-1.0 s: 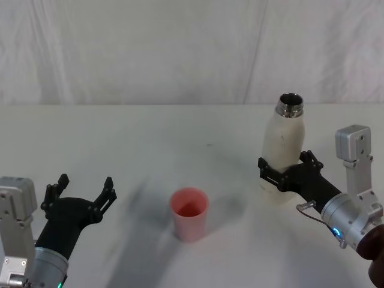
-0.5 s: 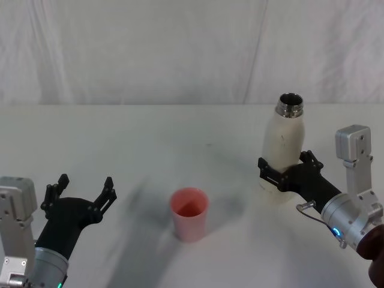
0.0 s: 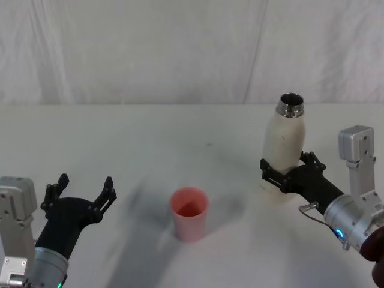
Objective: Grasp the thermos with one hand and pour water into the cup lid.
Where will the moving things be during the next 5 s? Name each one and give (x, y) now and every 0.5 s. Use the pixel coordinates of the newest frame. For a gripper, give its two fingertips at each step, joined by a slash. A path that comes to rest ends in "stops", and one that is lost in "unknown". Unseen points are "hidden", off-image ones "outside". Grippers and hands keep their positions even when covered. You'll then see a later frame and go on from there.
robot's right gripper: (262, 161)/(293, 151) (263, 169)/(294, 158) (269, 177)/(300, 168) (278, 180)/(309, 171) (293, 181)/(326, 172) (304, 177)/(340, 168) (295, 179)/(331, 169) (286, 180)/(322, 169) (278, 185)/(314, 173) stops

